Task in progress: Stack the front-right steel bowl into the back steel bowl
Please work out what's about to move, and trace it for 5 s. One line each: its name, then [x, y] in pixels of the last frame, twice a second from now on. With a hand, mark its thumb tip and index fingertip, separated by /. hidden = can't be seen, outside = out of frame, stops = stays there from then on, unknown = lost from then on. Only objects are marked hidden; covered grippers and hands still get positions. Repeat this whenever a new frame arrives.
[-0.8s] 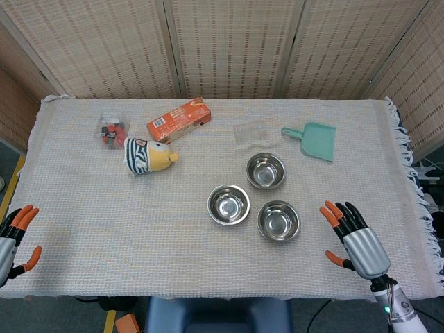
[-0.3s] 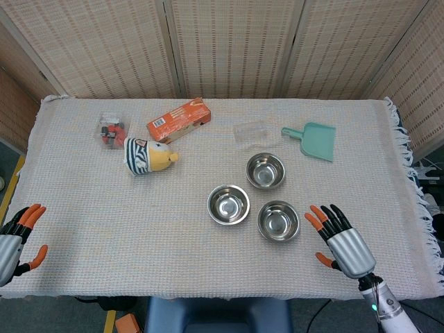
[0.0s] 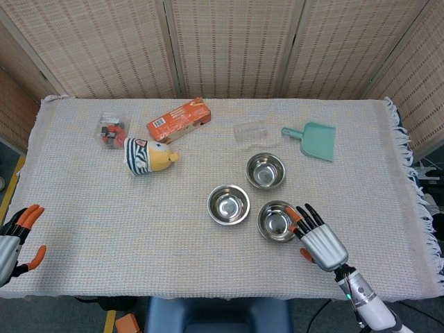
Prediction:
steel bowl: [278, 221] [278, 221] [268, 213] [236, 204] [226, 203] stops
steel bowl: [266, 171] [266, 171] [266, 171] [266, 171] [266, 171] [266, 171] [266, 171] [265, 169] [243, 189] [230, 203] [230, 204]
right robot hand: [302, 250]/[289, 228] [286, 243]/[280, 230] [282, 234]/[278, 223] [249, 223]/[244, 211] [240, 218]/[229, 199] [260, 200]/[249, 177] [270, 189]/[264, 172] [268, 189]/[264, 175] [248, 209]/[243, 195] [239, 224]/[233, 209] [257, 221]/[242, 192]

